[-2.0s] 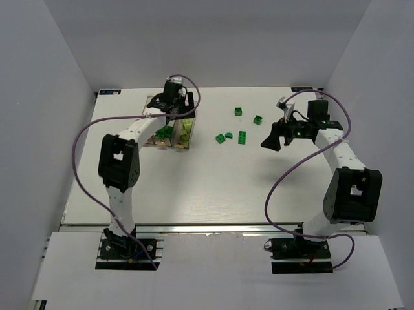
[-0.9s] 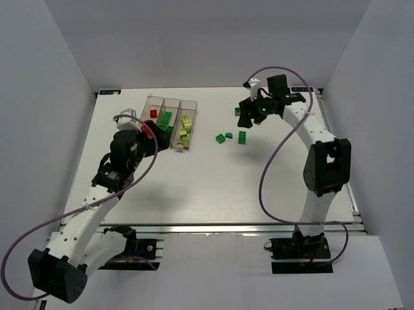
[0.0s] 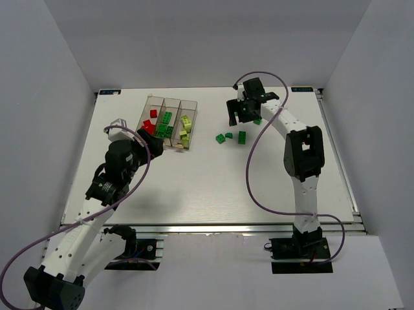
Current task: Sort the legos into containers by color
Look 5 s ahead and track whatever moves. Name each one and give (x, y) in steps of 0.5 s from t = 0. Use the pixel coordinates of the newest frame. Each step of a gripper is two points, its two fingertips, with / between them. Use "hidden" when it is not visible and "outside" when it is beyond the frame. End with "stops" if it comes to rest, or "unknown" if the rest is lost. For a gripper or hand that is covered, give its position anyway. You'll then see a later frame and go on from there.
long green brick: (242, 138) (242, 138) (242, 138) (242, 136) (233, 126) (212, 116) hidden hidden hidden (172, 121) (172, 121)
robot's left gripper: (143, 148)/(161, 139) (141, 151)/(159, 142) (141, 152)/(159, 143) (140, 152)/(158, 143) (139, 147)/(157, 138) (138, 141)/(156, 132) (133, 141)/(150, 132) (131, 143)/(148, 133) (135, 145)/(151, 135) (169, 143)/(177, 140) (205, 143)/(222, 133)
robot's right gripper: (230, 125)/(244, 121) (237, 130)/(248, 128) (237, 136)/(249, 134) (239, 137)/(246, 135) (235, 133)/(241, 132) (199, 116)/(203, 112) (158, 119)/(161, 114) (157, 117)/(160, 112) (156, 119)/(164, 107) (207, 88)/(210, 84) (253, 119)/(264, 112)

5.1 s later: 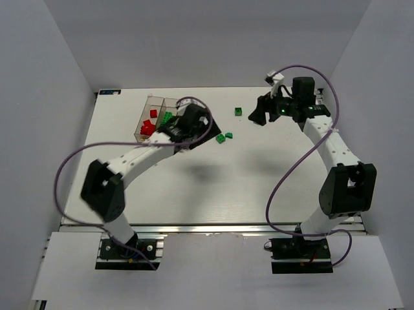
square green brick: (221, 138) hidden (221, 138) (221, 138) (220, 138) (219, 139) hidden (166, 121) stops
robot's left gripper: (201, 141)/(219, 131) (214, 148)/(227, 140) (214, 145)/(224, 138) (217, 142)/(226, 135) (216, 141)/(222, 137) (215, 140)/(221, 137) (200, 116)/(207, 112) (160, 118)/(166, 115) (156, 125)/(171, 118) (149, 133)/(167, 123) (139, 147)/(155, 133)
robot's right gripper: (249, 117)/(259, 109) (264, 124)/(276, 118) (263, 126)/(275, 121) (263, 128)/(274, 123) (262, 128)/(274, 123) (262, 128)/(273, 123) (259, 132)/(268, 126) (248, 146)/(255, 139) (245, 148)/(253, 141) (230, 144)/(241, 134) (227, 137)/(237, 127)

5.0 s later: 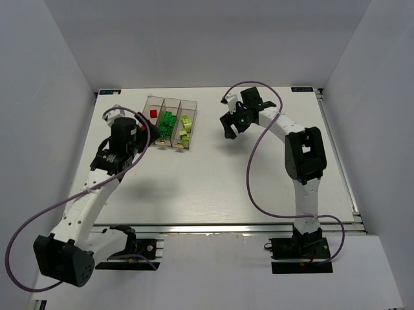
small green brick: hidden hidden (228, 136) (222, 130) (190, 119) (165, 115) (163, 119) stops
robot's left gripper: (141, 141)/(157, 129) (139, 158)/(154, 145) (140, 159)/(154, 145) (140, 156)/(154, 143) (133, 150)/(147, 136) (129, 149)/(143, 136) (127, 154)/(141, 141) (133, 157)/(146, 144) (144, 156)/(157, 144) (149, 154)/(161, 142) (148, 155)/(160, 143)
robot's right gripper: (226, 137)/(237, 127) (228, 139)/(236, 130) (228, 138)/(233, 133) (225, 136)/(227, 134) (186, 119)/(187, 116) (166, 120)/(168, 117) (161, 123)/(165, 119) (162, 129)/(172, 115) (219, 108)/(231, 97) (247, 120)/(261, 111) (252, 122)/(264, 114)

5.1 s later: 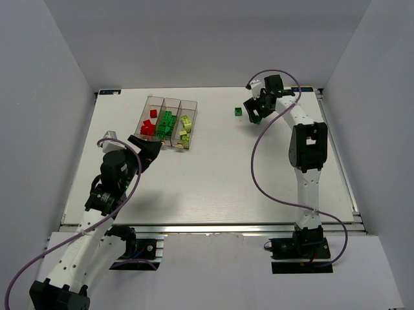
square green brick: (257, 120) (257, 120) hidden (239, 122) (194, 117) (167, 124) (164, 125) (162, 128) stops
robot's left gripper: (148, 155)/(160, 143) (149, 156)/(161, 143) (150, 156)/(162, 143) (148, 153)/(161, 140) (142, 148)/(155, 136) (135, 150)/(148, 138) (133, 154)/(146, 141) (133, 155)/(146, 143) (142, 151)/(153, 142) (153, 148)/(165, 138) (152, 151)/(164, 140)
robot's right gripper: (251, 121)/(264, 113) (253, 125)/(264, 118) (254, 124)/(260, 120) (247, 124)/(251, 120) (191, 121)/(193, 115) (161, 133)/(164, 127) (160, 127)/(164, 122) (159, 127)/(165, 119) (180, 115)/(185, 110) (229, 103)/(241, 99) (233, 110)/(244, 107)

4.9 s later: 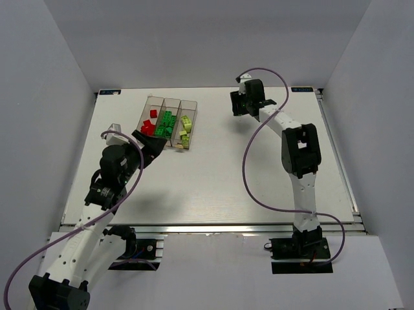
square green brick: (238, 112) (238, 112) hidden hidden (204, 105) (173, 112) (166, 120) (164, 124) stops
robot's left gripper: (153, 150)/(165, 139) (151, 151)/(163, 140) (151, 153)/(164, 141) (150, 151)/(162, 139) (144, 145)/(157, 134) (138, 148)/(151, 136) (137, 150)/(150, 138) (136, 153)/(149, 141) (136, 153)/(149, 141) (141, 148)/(154, 137) (150, 143)/(163, 133)
robot's right gripper: (233, 110)/(244, 107) (234, 109)/(244, 107) (235, 112)/(243, 110) (230, 112)/(236, 110) (199, 101)/(204, 97) (168, 117)/(172, 113) (160, 123)/(164, 119) (161, 126)/(166, 120) (164, 124)/(173, 111) (212, 107)/(226, 95) (241, 126)/(258, 117)

